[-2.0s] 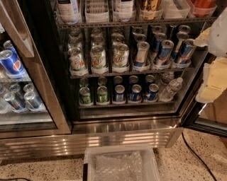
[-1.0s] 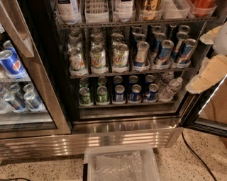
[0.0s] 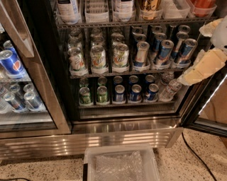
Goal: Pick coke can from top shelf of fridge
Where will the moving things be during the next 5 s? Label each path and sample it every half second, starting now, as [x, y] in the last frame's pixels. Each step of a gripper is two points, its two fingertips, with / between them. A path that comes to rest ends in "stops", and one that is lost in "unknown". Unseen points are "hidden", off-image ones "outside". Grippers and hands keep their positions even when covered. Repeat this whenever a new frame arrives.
robot gripper: [179, 80]/[200, 30] [176, 73]/[204, 27] [173, 66]/[208, 24] [172, 64]/[207, 23] [168, 60]/[205, 21] [167, 49]/[202, 16] [174, 35]/[196, 17] [172, 35]/[198, 14] [170, 36]/[201, 11] [174, 27]/[199, 8] [182, 21]/[205, 4]

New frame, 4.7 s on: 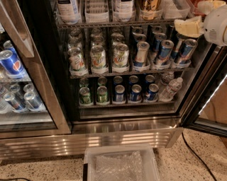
robot gripper: [176, 24]/[198, 6] [185, 19]/[209, 4] [195, 13]/[219, 1] [196, 7]/[220, 0] [194, 5]/[216, 0] [192, 3]/[214, 0] [192, 1]/[213, 0] [191, 0]/[212, 0] [190, 0]/[209, 0] [189, 0]/[207, 0] [189, 0]/[206, 0]

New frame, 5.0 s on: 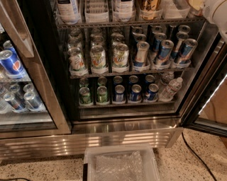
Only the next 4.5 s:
red coke can: [202, 1] [201, 1] [201, 0] [201, 0] hidden [188, 0] [189, 1] [186, 5] [174, 22] [159, 41]
robot gripper: [189, 0]/[206, 0] [190, 0]/[206, 0] [191, 0]/[207, 0] [192, 0]/[208, 0] outside outside outside [172, 3]/[187, 0] [160, 20]/[173, 13] [146, 43]/[157, 32]

